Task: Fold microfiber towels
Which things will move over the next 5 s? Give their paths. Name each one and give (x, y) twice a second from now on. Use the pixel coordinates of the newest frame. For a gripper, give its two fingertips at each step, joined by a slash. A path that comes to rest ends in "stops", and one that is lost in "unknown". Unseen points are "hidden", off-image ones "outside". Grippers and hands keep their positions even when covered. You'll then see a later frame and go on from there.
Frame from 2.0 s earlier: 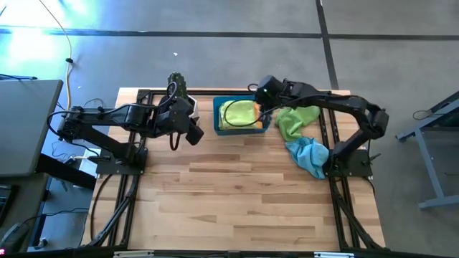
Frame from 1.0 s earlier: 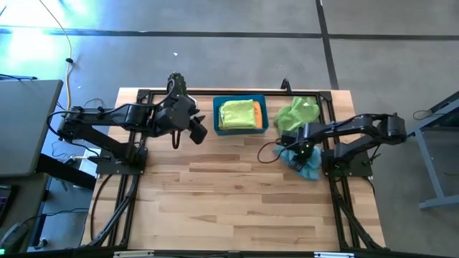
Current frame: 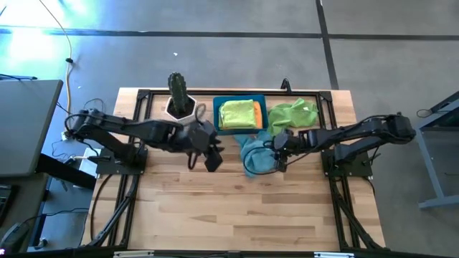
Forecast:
blue microfiber towel: (257, 153) (252, 154) (254, 156) (255, 155) (256, 155) (254, 158) (252, 161) (252, 163) (252, 165) (250, 168) (249, 171)
robot's left gripper: (221, 142)/(224, 148) (225, 158)/(228, 164) (222, 164)/(223, 171) (226, 166)/(228, 173) (227, 170)/(228, 177) (225, 167)/(227, 174) (236, 178)/(236, 184) (257, 180)/(257, 186) (258, 178)/(257, 185) (252, 193)/(250, 199) (242, 197)/(239, 203)
robot's right gripper: (271, 156)/(272, 150) (252, 167)/(253, 162) (263, 163)/(264, 157) (273, 160)/(272, 154) (274, 164)/(273, 158) (267, 170)/(267, 170) (260, 178)/(260, 178) (257, 182)/(257, 182) stops

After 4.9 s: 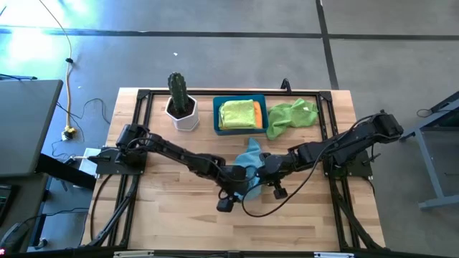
blue microfiber towel: (249, 171) (248, 171) (247, 172) (242, 175) (242, 175) (240, 176) (241, 176) (242, 174) (245, 166) (246, 159) (243, 157)
robot's left gripper: (244, 197)/(242, 203) (242, 193)/(242, 197) (230, 196)/(230, 197) (216, 199)/(216, 199) (213, 196)/(213, 196) (210, 198)/(210, 198) (209, 197)/(209, 197) (210, 196)/(210, 196) (210, 185)/(210, 185) (213, 154)/(213, 154) (213, 145)/(213, 145)
robot's right gripper: (259, 184)/(259, 184) (258, 184)/(258, 184) (259, 186)/(258, 182) (270, 175)/(268, 169) (269, 178)/(267, 172) (267, 184)/(264, 178) (265, 180)/(263, 175) (267, 177)/(267, 177) (267, 171)/(267, 171) (271, 148)/(271, 148) (276, 138)/(276, 138)

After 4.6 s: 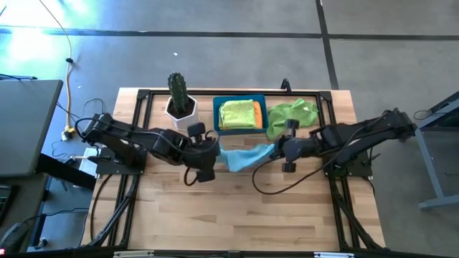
blue microfiber towel: (245, 157) (242, 157) (240, 166) (241, 168) (241, 150) (244, 139) (247, 156) (244, 151) (240, 154) (238, 177) (236, 190)
robot's left gripper: (215, 151)/(215, 151) (213, 145)/(213, 145) (210, 163)/(210, 164) (210, 163)/(210, 163) (209, 141)/(209, 141) (207, 127)/(208, 128) (210, 169)/(210, 169) (211, 142)/(211, 143) (211, 175)/(211, 176) (215, 214)/(215, 215) (216, 218)/(216, 218)
robot's right gripper: (273, 145)/(273, 145) (276, 138)/(276, 138) (280, 150)/(280, 150) (280, 149)/(280, 149) (277, 130)/(277, 130) (280, 111)/(280, 111) (286, 163)/(286, 163) (275, 123)/(275, 123) (278, 162)/(278, 162) (283, 200)/(283, 200) (277, 188)/(277, 188)

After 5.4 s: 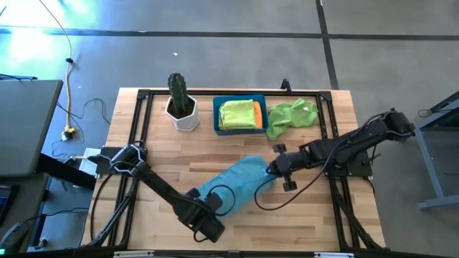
blue microfiber towel: (234, 186) (232, 186) (231, 186) (231, 186) (231, 186) (231, 186) (231, 186) (231, 185) (236, 185) (247, 183) (248, 184)
robot's left gripper: (209, 212)/(209, 212) (204, 208)/(204, 208) (199, 204)/(199, 204) (198, 203)/(199, 204) (183, 195)/(188, 200) (199, 207)/(202, 213) (199, 209)/(202, 215) (199, 209)/(203, 215) (199, 210)/(203, 214) (201, 205)/(206, 210) (201, 205)/(205, 210)
robot's right gripper: (271, 172)/(271, 172) (260, 164)/(260, 164) (254, 158)/(254, 158) (255, 162)/(254, 160) (261, 158)/(262, 152) (262, 165)/(265, 160) (269, 175)/(274, 169) (268, 177)/(272, 173) (274, 174)/(274, 174) (295, 161)/(295, 161) (269, 180)/(269, 180)

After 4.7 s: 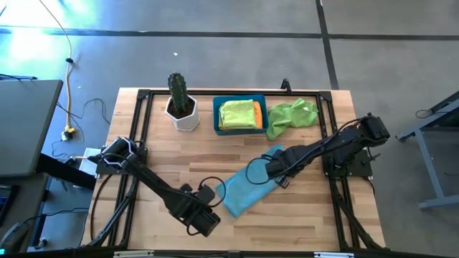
blue microfiber towel: (252, 181) (246, 186) (243, 189) stops
robot's left gripper: (202, 204)/(206, 209) (199, 206)/(203, 212) (192, 199)/(195, 206) stops
robot's right gripper: (292, 169)/(292, 169) (259, 184)/(259, 184) (245, 200)/(245, 200) (236, 207)/(236, 207) (237, 217)/(239, 213) (241, 223)/(240, 216) (242, 219)/(239, 212) (247, 207)/(245, 200) (246, 211)/(244, 204) (249, 210)/(248, 203) (247, 204)/(247, 200)

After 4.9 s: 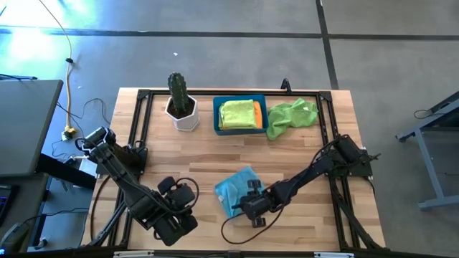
blue microfiber towel: (240, 192) (240, 191) (245, 176) (250, 146) (250, 125) (251, 118) (253, 114) (251, 114) (249, 115) (249, 118) (248, 121)
robot's left gripper: (190, 198)/(193, 204) (190, 196)/(194, 203) (192, 191)/(196, 197) (198, 181)/(202, 186) (204, 164)/(208, 170) (221, 131)/(224, 137) (244, 120)/(247, 128) (245, 105)/(251, 116) (242, 107)/(248, 118) (232, 106)/(238, 116) (239, 121)/(239, 122)
robot's right gripper: (248, 206)/(247, 200) (246, 203)/(246, 202) (247, 184)/(247, 184) (248, 141)/(248, 141) (250, 114)/(250, 114) (251, 116)/(251, 116) (260, 104)/(260, 104) (253, 108)/(253, 108) (248, 109)/(248, 109) (248, 110)/(248, 110) (253, 115)/(253, 112)

